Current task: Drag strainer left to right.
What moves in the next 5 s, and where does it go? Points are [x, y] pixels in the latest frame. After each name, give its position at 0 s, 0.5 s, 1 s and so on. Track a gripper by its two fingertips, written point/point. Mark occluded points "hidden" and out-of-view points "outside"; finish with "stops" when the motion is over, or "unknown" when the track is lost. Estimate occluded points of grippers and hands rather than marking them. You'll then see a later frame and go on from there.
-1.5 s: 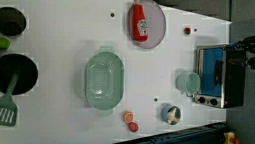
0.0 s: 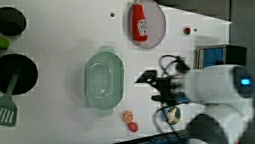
green oval strainer: [104, 81] [104, 81] [105, 81] [107, 80] [111, 79] [117, 79] [127, 81] [136, 79] [148, 77] [157, 79] [166, 80]
black robot gripper: [135, 82]/[151, 98] [117, 73]/[127, 92] [104, 69]/[108, 90] [108, 75]/[112, 93] [115, 69]/[118, 88] [123, 66]/[125, 85] [132, 69]/[133, 87] [143, 66]/[144, 84] [154, 65]/[155, 82] [162, 66]/[163, 83] [169, 68]/[170, 84]

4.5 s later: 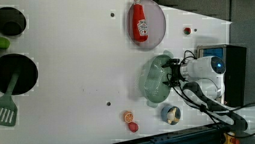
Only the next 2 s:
green oval strainer: [157, 79] [165, 80] [171, 81] stops
black robot gripper: [161, 66]/[163, 83] [169, 68]/[170, 84] [174, 69]/[176, 85] [186, 74]/[193, 91] [200, 78]/[209, 97]

